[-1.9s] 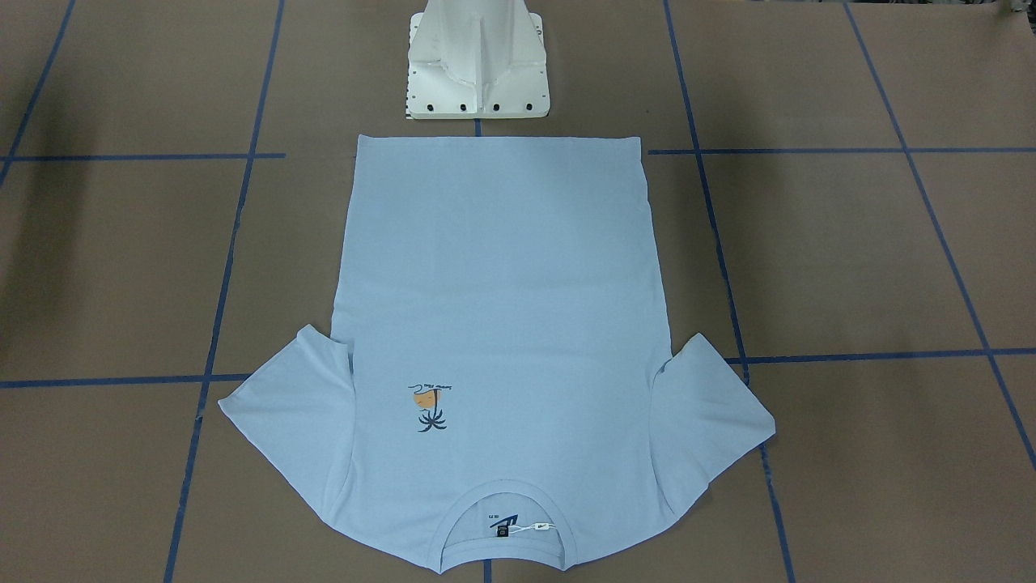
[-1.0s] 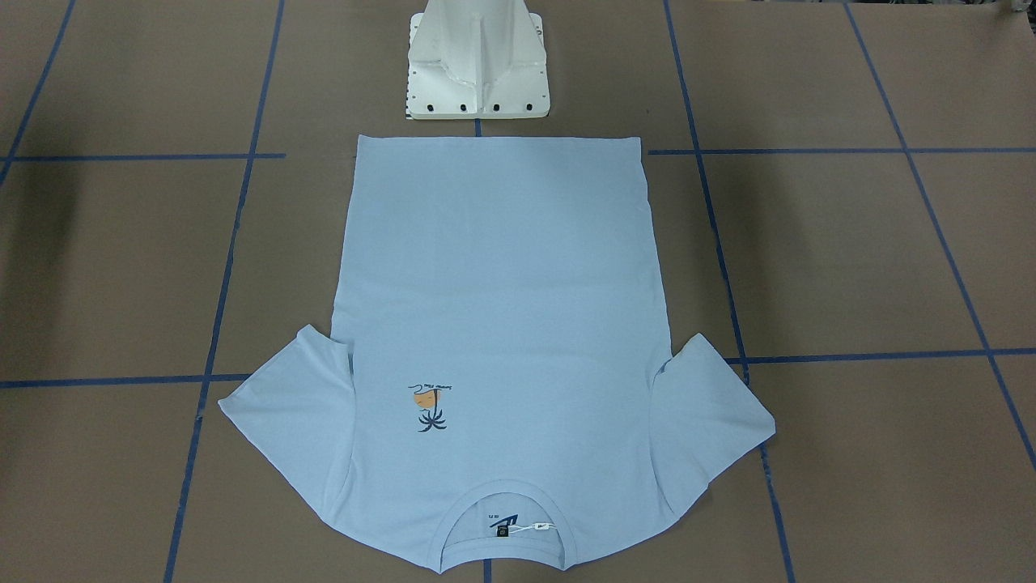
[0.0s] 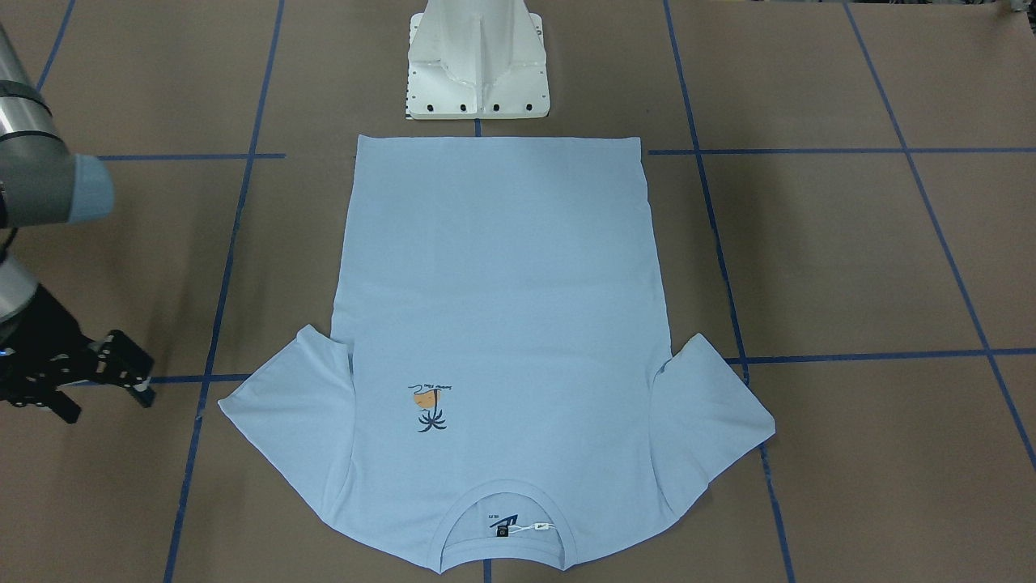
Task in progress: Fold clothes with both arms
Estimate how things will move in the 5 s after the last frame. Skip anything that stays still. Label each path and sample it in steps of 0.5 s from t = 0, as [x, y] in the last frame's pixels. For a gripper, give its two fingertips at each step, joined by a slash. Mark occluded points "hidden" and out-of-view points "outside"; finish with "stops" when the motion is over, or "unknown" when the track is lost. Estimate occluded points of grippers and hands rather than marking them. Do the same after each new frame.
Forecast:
robot's left gripper: outside outside outside outside outside outside outside outside outside outside [1024, 353]/[947, 323]
robot's right gripper: [148, 403]/[79, 418] [233, 408]/[183, 419] [248, 404]/[207, 413] [243, 407]/[219, 412] [245, 415]/[244, 415] [336, 407]/[335, 407] [402, 409]/[401, 409] [419, 414]/[418, 413] [441, 417]/[415, 413] [382, 438]/[304, 440] [161, 419]/[69, 442]

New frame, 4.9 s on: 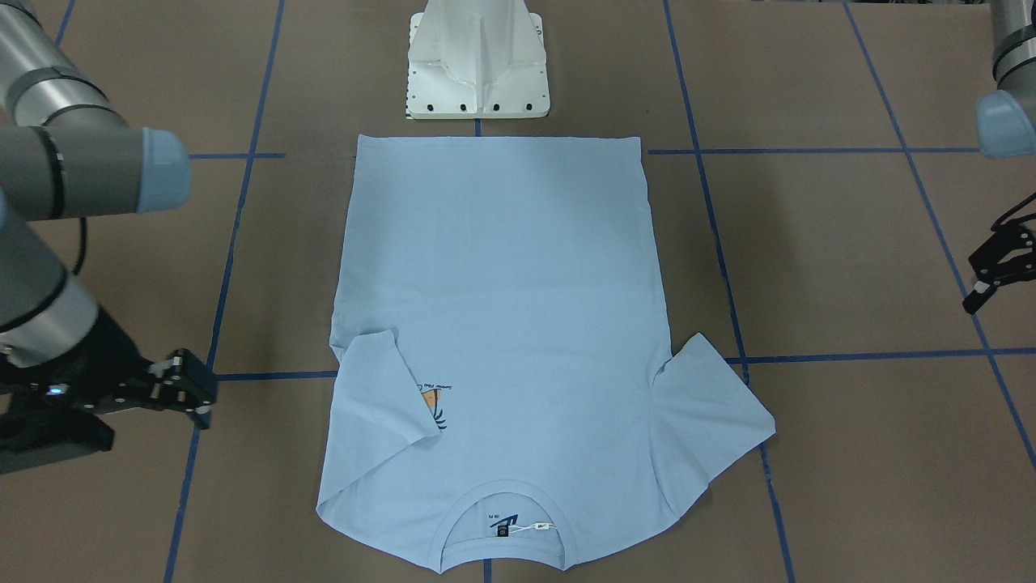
robot's left gripper: outside/[970, 310] [944, 384]/[877, 364] [835, 411]/[795, 407] [794, 421]/[757, 419] [782, 424]/[749, 423] [777, 425]/[750, 423] [756, 424]/[755, 424] [715, 410]/[714, 410] [630, 398]/[629, 399] [607, 406]/[606, 406] [608, 402]/[593, 403]
robot's right gripper: [214, 424]/[126, 443] [4, 400]/outside outside outside outside outside outside outside outside outside outside

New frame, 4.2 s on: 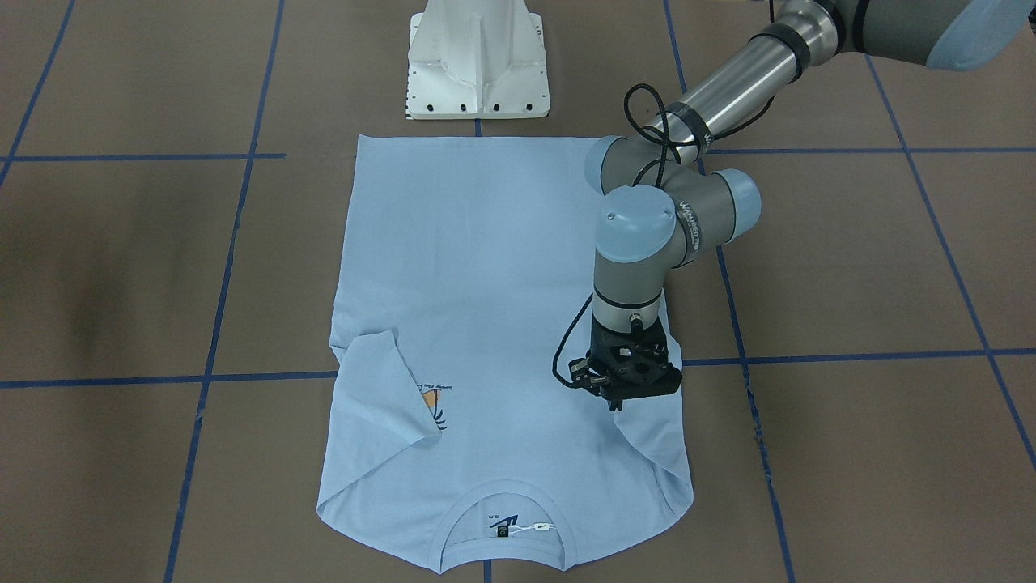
robot's left gripper: [614, 405]/[613, 405] [606, 406]/[605, 406] [618, 381]/[578, 381] [647, 310]/[585, 301] [664, 227]/[607, 218] [656, 174]/[609, 171] [651, 151]/[616, 150] [652, 152]/[619, 153] [645, 151]/[619, 152] [637, 148]/[619, 148] [623, 146]/[622, 146]
robot's right gripper: outside outside [16, 371]/outside [191, 289]/[118, 295] [302, 181]/[247, 177] [352, 123]/[309, 119] [360, 115]/[317, 112] stops

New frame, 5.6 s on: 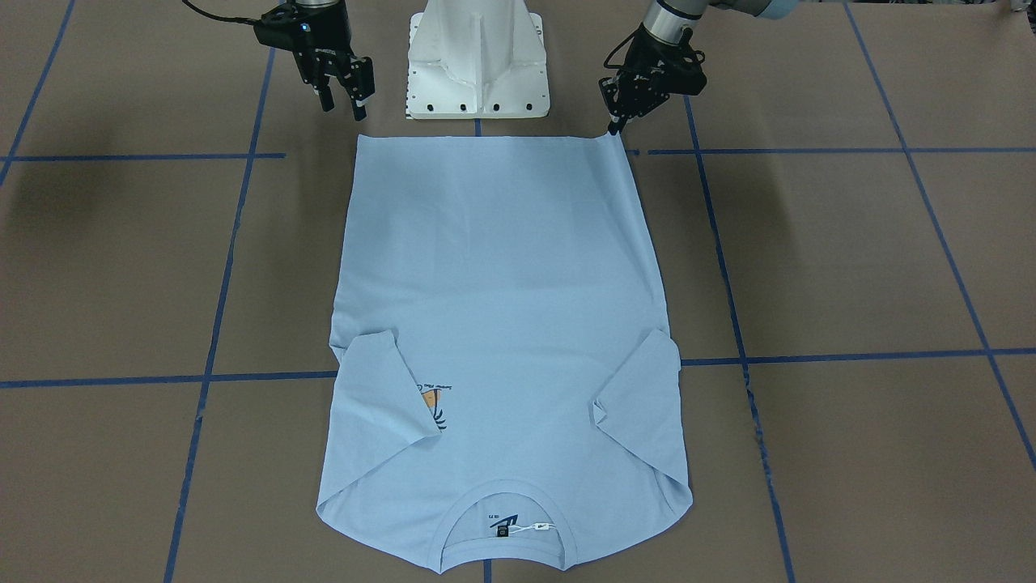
light blue T-shirt: [502, 353] [502, 353] [502, 353] [502, 353] [502, 352] [501, 346] [495, 293] [489, 240] [491, 269] [495, 297] [500, 322]
robot's left gripper: [612, 135]/[611, 135] [611, 134]/[610, 133] [608, 133]/[608, 133] [607, 132]/[606, 132] [606, 132]/[605, 132] [604, 129]/[603, 128] [597, 63]/[597, 63] [606, 4]/[605, 4] [621, 54]/[620, 53] [645, 188]/[644, 188] [674, 303]/[674, 303]
robot's right gripper: [362, 121]/[332, 113] [375, 130]/[346, 121] [370, 143]/[342, 134] [372, 145]/[349, 138] [367, 144]/[357, 141] [361, 141]/[361, 140] [330, 67]/[330, 67] [317, 42]/[317, 42] [326, 97]/[326, 97] [332, 204]/[332, 203] [344, 313]/[344, 313]

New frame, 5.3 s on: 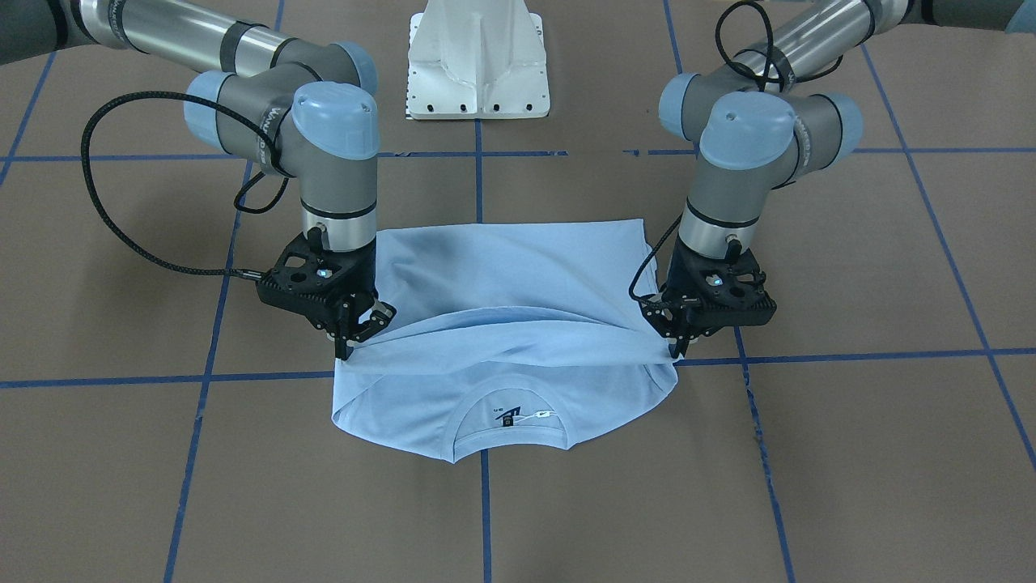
robot's left gripper: [675, 352]/[674, 352] [682, 372]/[681, 372] [698, 374]/[672, 374] [735, 375]/[671, 370] [744, 378]/[678, 373] [731, 361]/[666, 354] [701, 299]/[644, 292] [658, 241]/[626, 241] [647, 229]/[624, 229] [638, 224]/[628, 224] [647, 225]/[635, 225]
robot's right gripper: [346, 355]/[345, 355] [344, 381]/[344, 381] [354, 386]/[313, 382] [354, 386]/[284, 383] [354, 388]/[283, 385] [378, 362]/[307, 363] [349, 300]/[282, 302] [329, 284]/[263, 287] stops

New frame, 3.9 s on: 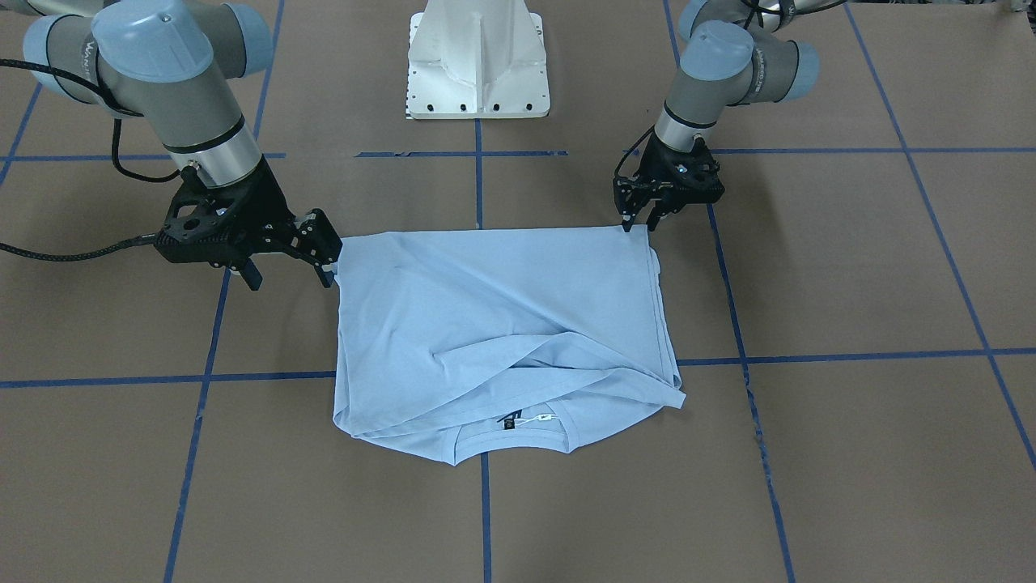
light blue T-shirt: [505, 340] [505, 340] [505, 340] [508, 341] [520, 344] [531, 347] [566, 371] [620, 412] [625, 417] stops
robot's left gripper: [649, 229]/[624, 230] [637, 224]/[628, 224] [647, 225]/[634, 225] [642, 225]/[630, 225] [639, 227]/[634, 227] [664, 247]/[663, 247] [755, 345]/[755, 345] [815, 483]/[814, 483] [841, 492]/[819, 490] [857, 460]/[793, 452] [859, 459]/[791, 450]
robot's right gripper: [328, 284]/[262, 287] [329, 284]/[263, 287] [328, 284]/[262, 287] [327, 285]/[261, 288] [327, 286]/[260, 288] [328, 286]/[261, 289] [328, 287]/[262, 290] [330, 287]/[263, 290] [381, 303]/[318, 299] [475, 338]/[422, 323] [497, 335]/[448, 322]

